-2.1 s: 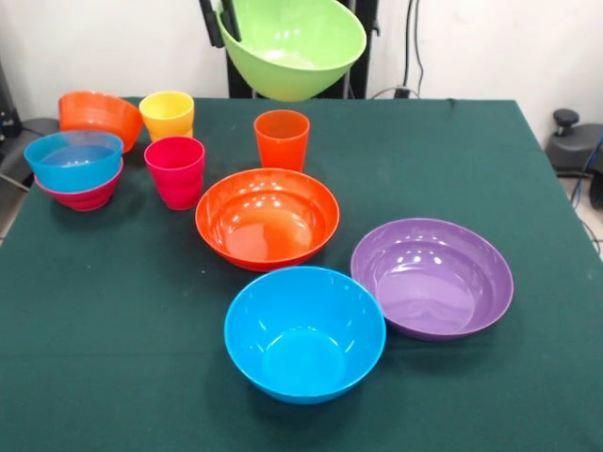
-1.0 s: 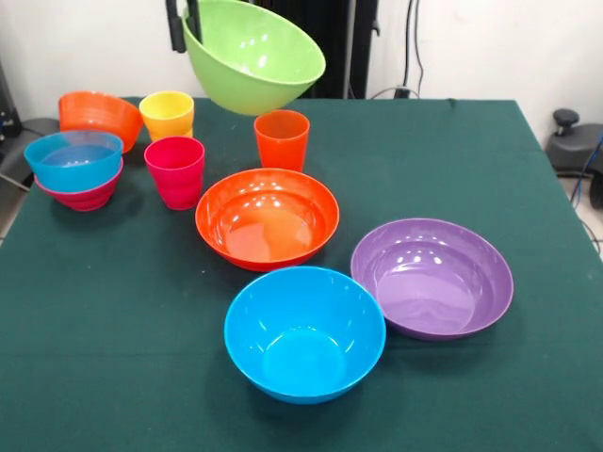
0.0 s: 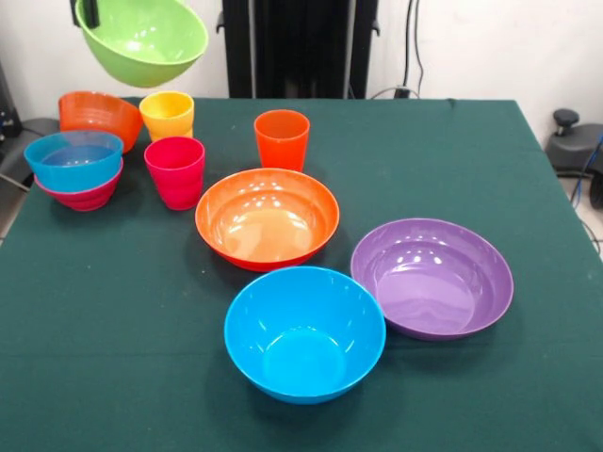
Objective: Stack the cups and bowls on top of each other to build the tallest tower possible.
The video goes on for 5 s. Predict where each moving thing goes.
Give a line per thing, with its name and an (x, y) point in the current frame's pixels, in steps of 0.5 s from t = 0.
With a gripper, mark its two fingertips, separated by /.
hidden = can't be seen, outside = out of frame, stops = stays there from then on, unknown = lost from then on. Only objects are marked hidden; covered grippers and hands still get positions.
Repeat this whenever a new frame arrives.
green bowl: (141, 37) (152, 51) (157, 63) (136, 60) (114, 58) (94, 67) (87, 73) (85, 73) (72, 76) (58, 89) (56, 101)
small translucent orange bowl: (100, 122) (100, 122) (98, 122) (89, 121) (80, 122) (61, 132) (48, 139) stops
gripper: (92, 27)/(92, 27) (104, 47)/(104, 47) (113, 63)/(113, 63) (90, 59)/(90, 59) (67, 54)/(67, 54) (44, 67)/(44, 67) (38, 71)/(38, 71) (37, 71)/(37, 71) (23, 73)/(23, 73) (1, 88)/(1, 88) outside

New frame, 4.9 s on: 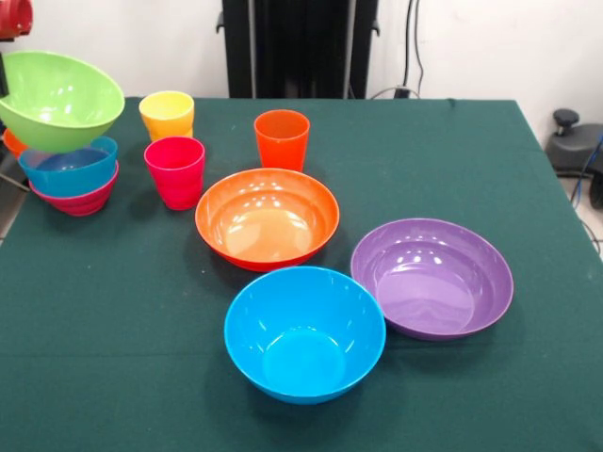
green bowl: (57, 101) (56, 104) (57, 105) (77, 115) (87, 123) (76, 124) (76, 124) (69, 125) stops
small translucent blue bowl: (69, 166) (69, 166) (69, 166) (72, 162) (82, 156) (75, 157) stops
gripper: outside outside (4, 103)/(4, 103) (28, 115)/(28, 115) (43, 122)/(38, 123) (55, 122)/(24, 123) (55, 121)/(24, 122) (33, 77)/(2, 78) (25, 55)/outside (50, 58)/(15, 59) (117, 77)/(80, 79)

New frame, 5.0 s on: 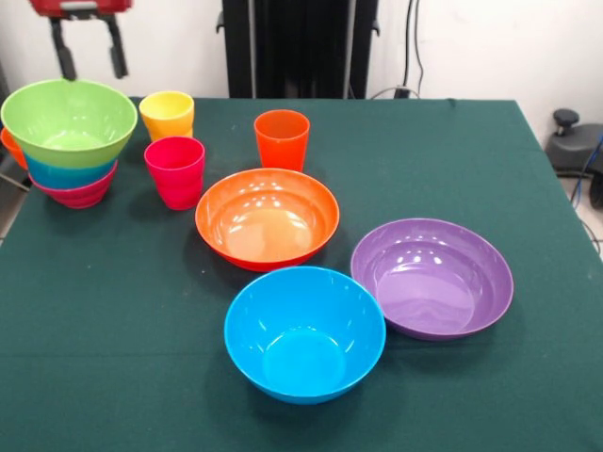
pink cup: (175, 172) (175, 172) (175, 172) (175, 172) (175, 172) (181, 169) (184, 165) stops
gripper: (129, 82)/(92, 84) (180, 106)/(144, 108) (208, 123)/(172, 123) (208, 153)/(174, 152) (197, 175)/(165, 173) (198, 187)/(167, 184) (203, 197)/(172, 195) (203, 199)/(172, 196) (168, 195)/(136, 190) (139, 186)/(107, 181) (145, 187)/(112, 182)

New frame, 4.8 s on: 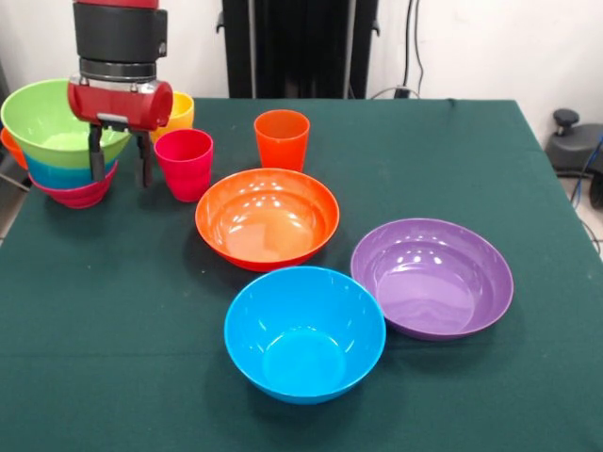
wide shallow orange bowl: (268, 219) (268, 219) (268, 219) (268, 219) (268, 219) (259, 210) (250, 200) (242, 190) (246, 189) (245, 200) (245, 200)
gripper: (142, 187)/(110, 182) (162, 190)/(129, 186) (216, 197)/(180, 194) (239, 201)/(205, 199) (236, 204)/(205, 200) (228, 202)/(199, 198) (223, 206)/(194, 201) (215, 211)/(185, 206) (206, 213)/(176, 208) (185, 209)/(154, 202) (179, 208)/(145, 201)

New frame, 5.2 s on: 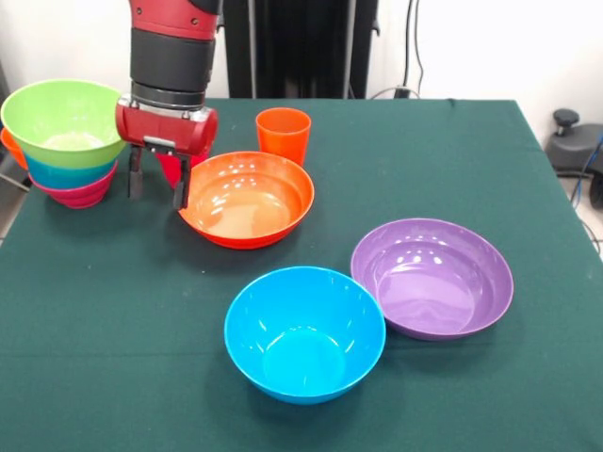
pink cup: (181, 156) (181, 156) (181, 156) (181, 156) (181, 156) (181, 156) (181, 156) (181, 156) (181, 156) (171, 149) (160, 146)
gripper: (179, 208)/(145, 201) (186, 210)/(152, 203) (202, 208)/(170, 204) (215, 207)/(183, 203) (227, 212)/(196, 209) (232, 212)/(202, 210) (231, 177)/(200, 174) (223, 159)/(192, 156) (236, 161)/(205, 159) (243, 162)/(214, 160) (235, 159)/(207, 157)

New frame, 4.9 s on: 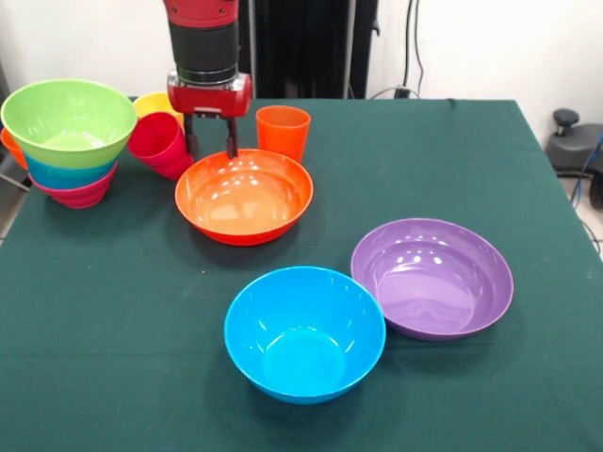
pink cup: (161, 146) (156, 145) (154, 144) (153, 142) (152, 142) (150, 141) stops
wide shallow orange bowl: (244, 197) (243, 194) (241, 190) (232, 166) (237, 144) (239, 142) (240, 142) (239, 142) (239, 143) (237, 156) (236, 159)
orange cup: (283, 137) (282, 137) (283, 134) (301, 119) (310, 119) (317, 122) stops
gripper: (233, 158)/(204, 156) (229, 157)/(201, 155) (227, 164)/(199, 162) (227, 177)/(199, 175) (203, 185)/(203, 185) (201, 186)/(201, 186) (202, 187)/(181, 185) (203, 187)/(175, 184) (203, 188)/(175, 185) (197, 181)/(168, 178) (191, 175)/(161, 173)

